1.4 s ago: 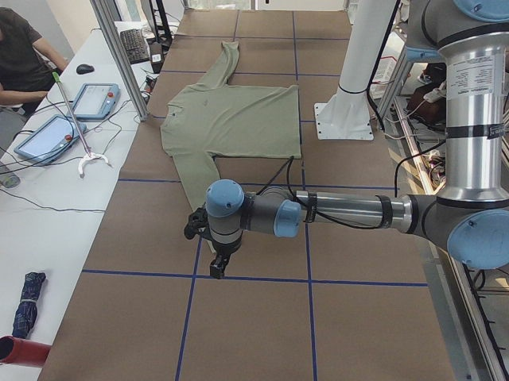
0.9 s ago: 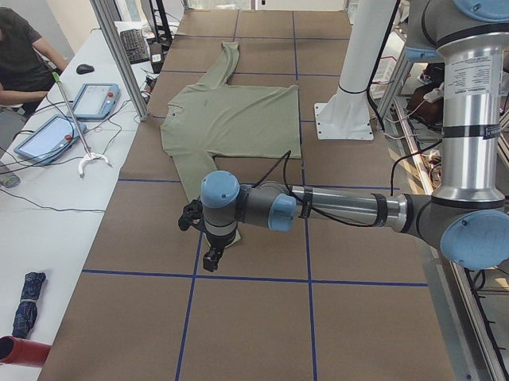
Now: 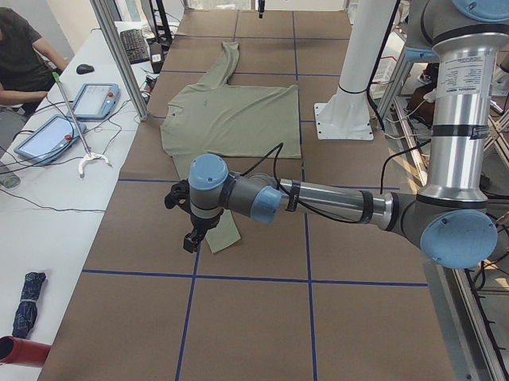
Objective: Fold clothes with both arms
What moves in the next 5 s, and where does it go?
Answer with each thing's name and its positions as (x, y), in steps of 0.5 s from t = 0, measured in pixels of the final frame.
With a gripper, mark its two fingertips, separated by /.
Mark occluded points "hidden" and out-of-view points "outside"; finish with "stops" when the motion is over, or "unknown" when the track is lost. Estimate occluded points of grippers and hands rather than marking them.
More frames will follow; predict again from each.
robot's left gripper: (194, 248)/(212, 226) (191, 248)/(208, 225) (190, 247)/(207, 224) (188, 244)/(205, 221) (186, 242)/(203, 220) stops
robot's right gripper: (261, 20)/(260, 14) (256, 32)/(255, 26) (241, 41)/(240, 34) (236, 47)/(235, 40) (237, 49)/(236, 42) (236, 48)/(235, 45) (232, 44)/(232, 44) (228, 45)/(228, 45) (216, 71)/(216, 71) (214, 102)/(214, 102) (217, 116)/(217, 116)

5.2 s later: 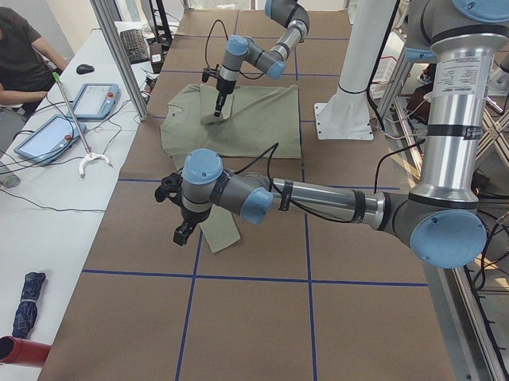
robot's left gripper: (183, 241)/(201, 219) (183, 238)/(200, 216) (193, 228)/(205, 205) (211, 225)/(216, 203) (218, 241)/(218, 220) (223, 252)/(222, 231) (225, 254)/(224, 234) (225, 251)/(224, 237) (224, 242)/(224, 236) (225, 228)/(225, 228) (215, 194)/(215, 193)
robot's right gripper: (219, 120)/(219, 119) (221, 128)/(223, 120) (219, 104)/(224, 94) (229, 60)/(231, 50) (234, 37)/(233, 27) (237, 31)/(237, 22) (240, 31)/(239, 23) (240, 31)/(239, 23) (239, 31)/(239, 23) (240, 31)/(240, 23) (243, 28)/(243, 20)

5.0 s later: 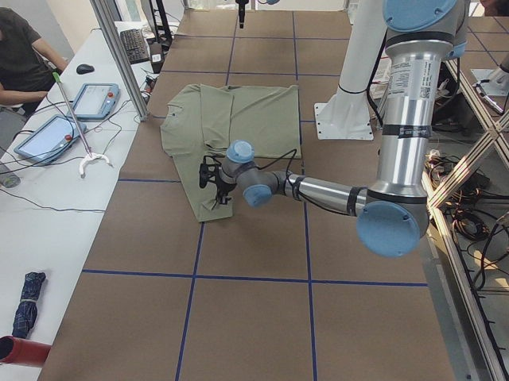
olive green long-sleeve shirt: (224, 131) (226, 127) (228, 123) stops
robot's left gripper: (215, 192)/(215, 192) (203, 135)/(203, 134) (216, 73)/(216, 73) (231, 67)/(231, 66) (244, 67)/(243, 63) (241, 77)/(238, 62) (237, 96)/(237, 79) (246, 107)/(249, 90) (249, 108)/(253, 91) stops
robot's right gripper: (243, 28)/(243, 20) (251, 22)/(251, 14) (256, 20)/(256, 12) (257, 20)/(256, 13) (256, 21)/(256, 14) (255, 21)/(255, 14) (258, 25)/(258, 19) (267, 41)/(269, 35) (277, 64)/(280, 58) (283, 84)/(285, 76) (287, 90)/(289, 81)

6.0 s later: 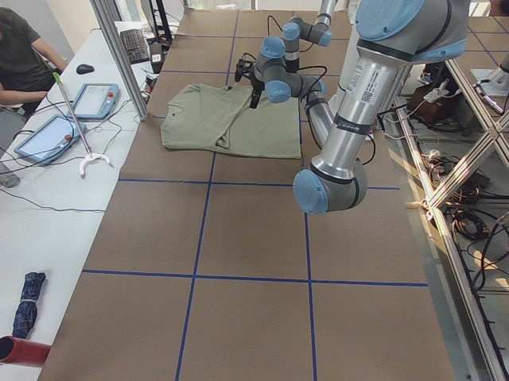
olive green long-sleeve shirt: (231, 121) (231, 121) (231, 121) (232, 120) (233, 120) (233, 120) (233, 120) (233, 120) (233, 120) (239, 117) (245, 114)
robot's left gripper: (252, 107)/(256, 90) (252, 108)/(256, 91) (260, 127)/(263, 110) (282, 147)/(282, 132) (290, 153)/(289, 140) (296, 159)/(295, 148) (300, 159)/(299, 151) (298, 160)/(297, 152) (297, 160)/(296, 154) (297, 152)/(297, 152) (300, 141)/(300, 141)
robot's right gripper: (294, 91)/(294, 87) (294, 88)/(294, 88) (293, 85)/(293, 84) (292, 82)/(292, 82) (291, 82)/(291, 82) (291, 81)/(291, 81) (290, 81)/(291, 81) (290, 81)/(290, 80) (290, 80)/(290, 80) (289, 79)/(289, 79) (292, 72)/(292, 72)

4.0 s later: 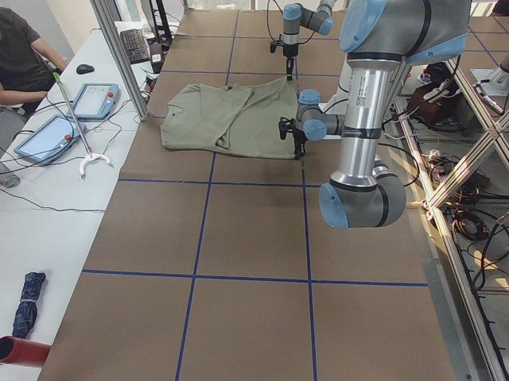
olive green long-sleeve shirt: (233, 120) (239, 117) (245, 114) (249, 111) (246, 112) (243, 112) (240, 113) (238, 113) stops
robot's left gripper: (297, 159)/(296, 155) (297, 152)/(297, 151) (300, 141)/(300, 140) (321, 124)/(321, 123) (326, 109)/(326, 108) (283, 105)/(283, 104) (245, 111)/(245, 110) (216, 123)/(216, 122) (206, 132)/(206, 132) (204, 134)/(204, 133) (203, 135)/(203, 134)
robot's right gripper: (290, 80)/(290, 80) (289, 79)/(289, 79) (292, 72)/(292, 72) (311, 57)/(311, 57) (307, 53)/(307, 53) (275, 54)/(276, 54) (251, 59)/(251, 58) (240, 62)/(240, 62) (232, 66)/(232, 66) (225, 69)/(225, 69) (224, 72)/(224, 72)

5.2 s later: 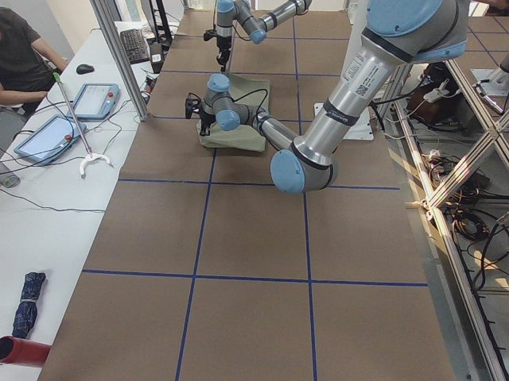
olive green long-sleeve shirt: (235, 114) (234, 117) (234, 118) (234, 118) (234, 118) (235, 117) (236, 117) (248, 112) (260, 106) (270, 102) (270, 102)
robot's left gripper: (203, 135)/(203, 134) (203, 135)/(203, 130) (203, 136)/(204, 120) (204, 134)/(204, 118) (204, 132)/(205, 116) (204, 131)/(205, 115) (205, 130)/(205, 113) (205, 127)/(206, 111) (208, 126)/(209, 109) (235, 131)/(235, 115) (266, 137)/(261, 124)
robot's right gripper: (224, 72)/(224, 72) (223, 73)/(226, 70) (227, 74)/(233, 68) (254, 84)/(259, 77) (260, 90)/(265, 82) (263, 89)/(265, 86) (273, 84)/(273, 84) (308, 81)/(308, 80) (324, 82)/(325, 76) (299, 74)/(304, 68) (284, 68)/(291, 64)

